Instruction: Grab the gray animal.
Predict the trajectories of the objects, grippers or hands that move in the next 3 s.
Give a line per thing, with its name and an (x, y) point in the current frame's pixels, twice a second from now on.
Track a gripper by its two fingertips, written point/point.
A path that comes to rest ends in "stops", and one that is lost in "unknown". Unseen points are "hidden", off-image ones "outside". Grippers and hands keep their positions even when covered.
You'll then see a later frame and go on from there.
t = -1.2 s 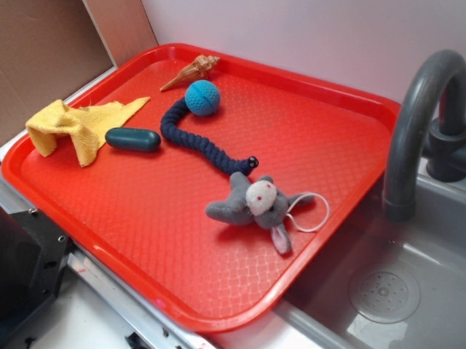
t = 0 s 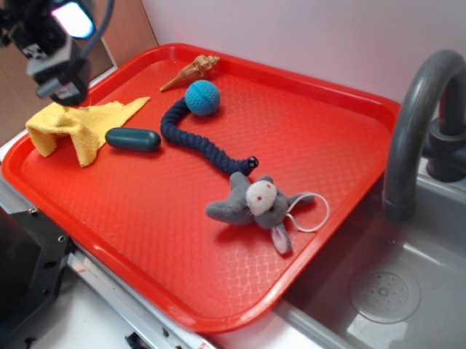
gray plush animal: (256, 207) (256, 207) (256, 207) (267, 205) (281, 201) (258, 187) (163, 87)
dark blue rope: (198, 142) (198, 142) (198, 142) (198, 142) (198, 142) (191, 142) (184, 142)
robot's right gripper: (103, 31)/(100, 79) (222, 88)/(198, 136) (294, 147)/(259, 192) (311, 190)/(272, 236) (320, 206)/(288, 247) (289, 195)/(272, 227) (187, 90)/(190, 112)

